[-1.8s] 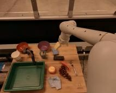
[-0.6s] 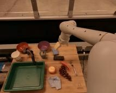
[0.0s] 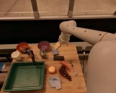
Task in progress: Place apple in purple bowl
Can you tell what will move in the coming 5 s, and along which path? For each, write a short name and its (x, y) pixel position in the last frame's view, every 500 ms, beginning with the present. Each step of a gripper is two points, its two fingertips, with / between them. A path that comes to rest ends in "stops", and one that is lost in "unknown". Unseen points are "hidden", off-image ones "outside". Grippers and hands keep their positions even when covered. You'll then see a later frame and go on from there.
robot's right gripper: (55, 50)/(65, 46) (55, 52)/(64, 47) (50, 62)/(59, 54) (47, 69)/(55, 60) (47, 69)/(55, 60) (47, 72)/(55, 63) (50, 73)/(57, 64) (49, 71)/(55, 62) (48, 72)/(54, 63) (48, 73)/(53, 66) (50, 71)/(51, 69)

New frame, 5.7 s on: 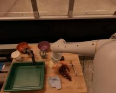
apple: (54, 64) (52, 57) (51, 50) (51, 48) (50, 47) (48, 44) (46, 43) (46, 43) (45, 44) (44, 44) (43, 44)
robot's right gripper: (53, 65)/(54, 64) (53, 58)/(55, 56) (51, 50)/(52, 49) (50, 48)/(52, 47) (50, 47)/(51, 46) (48, 44)/(49, 43) (45, 43)/(46, 41) (45, 44)/(46, 43) (43, 45)/(44, 44) (41, 45)/(42, 44) (40, 47)/(43, 42)

